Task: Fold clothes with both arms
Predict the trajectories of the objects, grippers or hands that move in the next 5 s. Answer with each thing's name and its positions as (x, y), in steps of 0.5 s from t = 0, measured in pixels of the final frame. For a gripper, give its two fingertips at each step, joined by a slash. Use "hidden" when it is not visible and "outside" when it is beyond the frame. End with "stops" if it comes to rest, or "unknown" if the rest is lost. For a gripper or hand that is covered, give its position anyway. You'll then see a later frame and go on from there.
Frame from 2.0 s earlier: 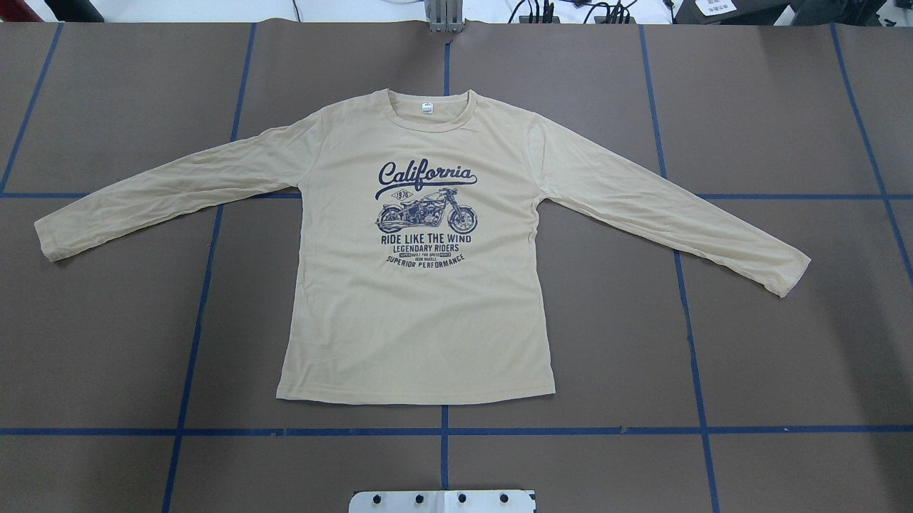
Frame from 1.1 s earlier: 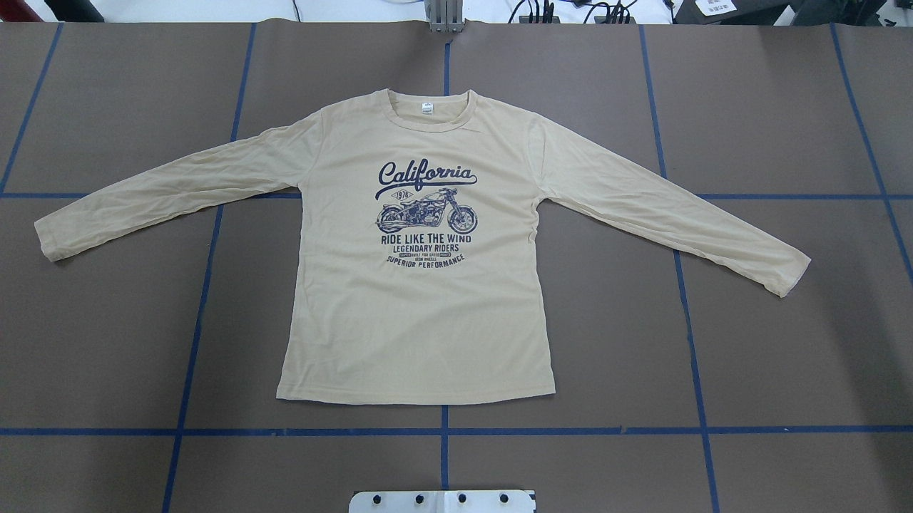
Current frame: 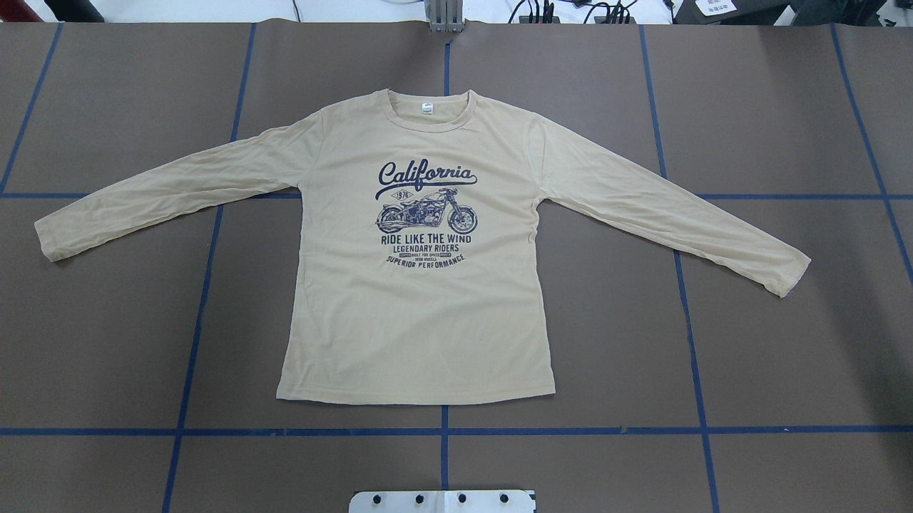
cream long-sleeve shirt: (422, 239) (422, 239) (422, 239) (422, 239) (422, 239) (422, 239) (422, 239) (422, 239) (421, 239) (416, 238) (402, 237)
robot's right gripper: outside outside (844, 218)/(898, 217) (806, 247)/(853, 245) (788, 252)/(822, 249) (780, 254)/(810, 251) (784, 256)/(805, 254) (793, 254)/(795, 254) (771, 235)/(772, 235) (682, 172)/(683, 172) (556, 112)/(558, 112)

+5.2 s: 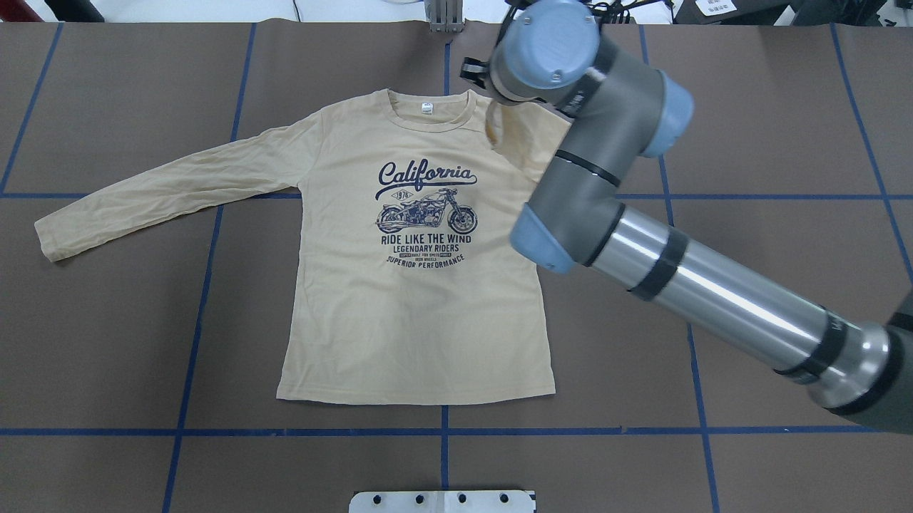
robot's left gripper: outside outside outside outside outside outside outside/(10, 144) (9, 173)/(63, 188) (9, 191)/(54, 204) (12, 211)/(51, 222) (40, 229)/(75, 240)
robot's right gripper: (489, 89)/(491, 90) (362, 78)/(363, 79) (283, 104)/(285, 104) (244, 101)/(276, 111) (253, 67)/(315, 87) (411, 69)/(473, 81) (646, 117)/(717, 110) (838, 158)/(900, 144) (886, 173)/outside stops

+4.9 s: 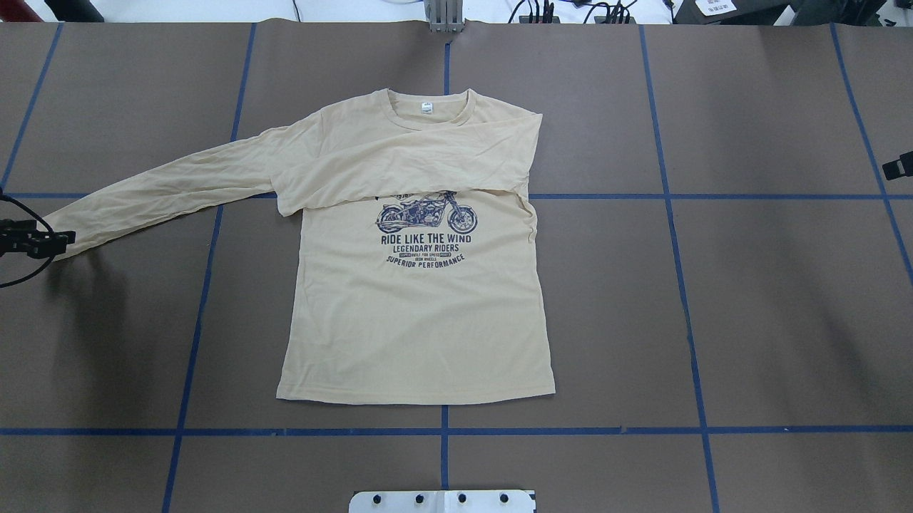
cream long-sleeve shirt: (387, 242) (387, 242) (387, 242) (387, 242) (388, 242) (394, 242) (402, 242) (412, 245) (417, 249) stops
robot's left gripper: (36, 227)/(72, 237) (42, 245)/(68, 253) (41, 248)/(63, 255) (52, 250)/(57, 251) (62, 243)/(63, 243) (98, 202)/(99, 202) (189, 130)/(190, 130) (301, 85)/(302, 85) (448, 89)/(449, 89) (512, 138)/(512, 138) (520, 143)/(538, 140)

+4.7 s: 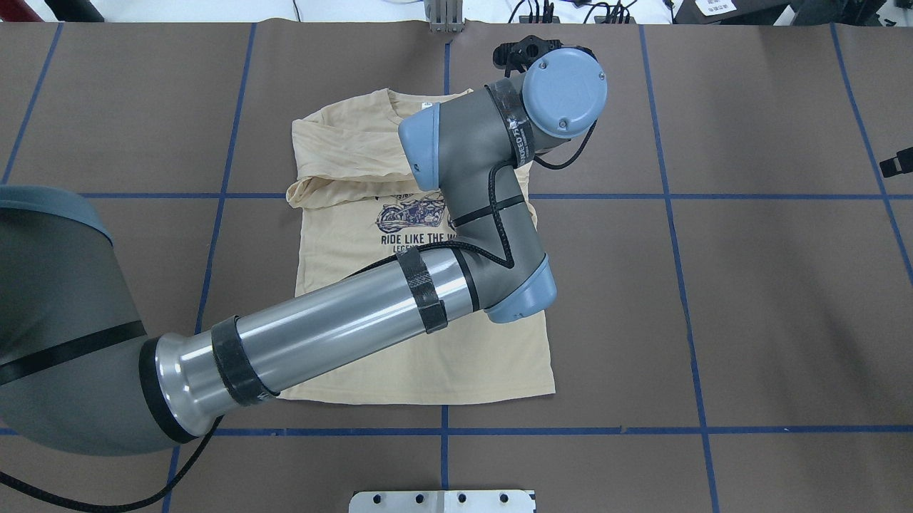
robot's left gripper: (515, 144)/(516, 144) (521, 141)/(557, 134) (483, 145)/(543, 147) (343, 174)/(405, 190) (241, 212)/(302, 232) (210, 272)/(266, 284) (243, 329)/(293, 332) (266, 352)/(304, 355) (278, 369)/(310, 371) (280, 378)/(310, 381) (282, 386)/(308, 388)
robot's right gripper: (885, 170)/outside (885, 170)/outside (870, 155)/outside (792, 167)/(851, 166) (676, 245)/(737, 251) (621, 311)/(682, 316) (616, 320)/(677, 328) (614, 322)/(675, 330) (613, 325)/(673, 333) stops

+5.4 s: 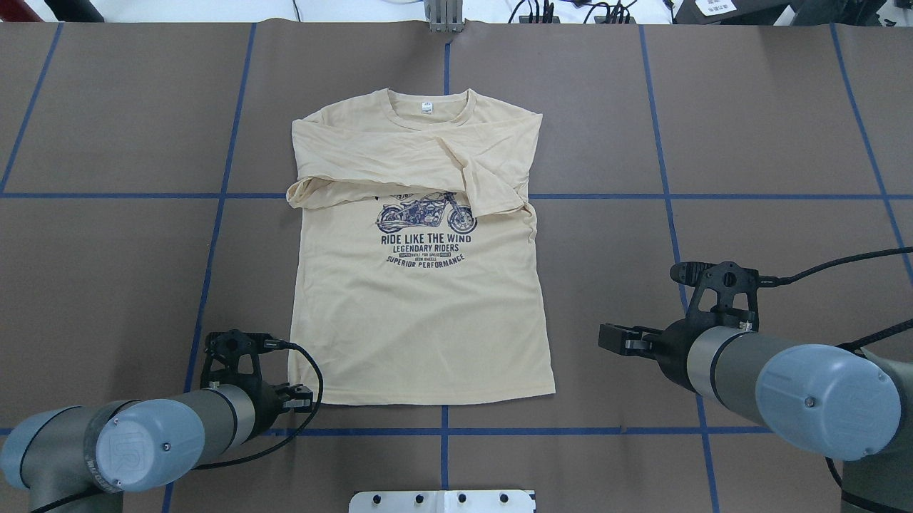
cream long-sleeve shirt: (418, 249) (419, 249) (419, 249) (419, 249) (419, 249) (419, 249) (419, 249) (419, 249) (419, 250) (418, 259) (418, 306)
robot's left gripper: (290, 389)/(303, 390) (299, 390)/(300, 390) (299, 390)/(301, 390) (300, 390)/(302, 390) (300, 390)/(302, 390) (301, 390)/(302, 390) (301, 390)/(302, 390) (301, 390)/(302, 390) (302, 390)/(303, 390) (301, 400)/(303, 400) (288, 425)/(289, 425)
robot's right gripper: (608, 331)/(668, 338) (598, 339)/(658, 344) (547, 369)/(602, 377) (546, 389)/(582, 393) (541, 391)/(567, 393) (541, 389)/(563, 391) (544, 387)/(556, 388) (546, 383)/(556, 384) (551, 382)/(551, 382) (542, 368)/(542, 368) (562, 408)/(563, 408)

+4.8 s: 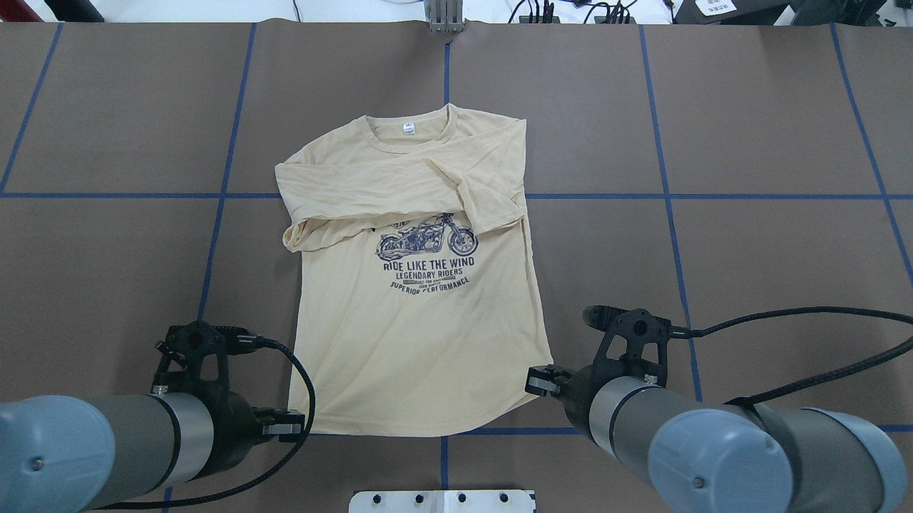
cream long-sleeve shirt: (414, 275) (425, 346) (432, 358) (432, 329) (431, 299) (430, 283) stops
robot's left gripper: (293, 417)/(294, 417) (281, 440)/(283, 440) (284, 429)/(285, 429) (308, 339)/(309, 339) (305, 254)/(306, 254) (316, 214)/(318, 214) (303, 204)/(304, 204) (304, 199)/(309, 200) (277, 197)/(324, 205) (261, 254)/(314, 258) (285, 305)/(333, 305)
robot's right gripper: (551, 377)/(551, 377) (598, 478)/(598, 478) (592, 437)/(592, 437) (556, 328)/(557, 329) (553, 242)/(554, 242) (550, 190)/(550, 190) (540, 184)/(541, 184) (542, 182)/(548, 183) (538, 167)/(585, 176) (553, 170)/(607, 178) (554, 171)/(608, 179)

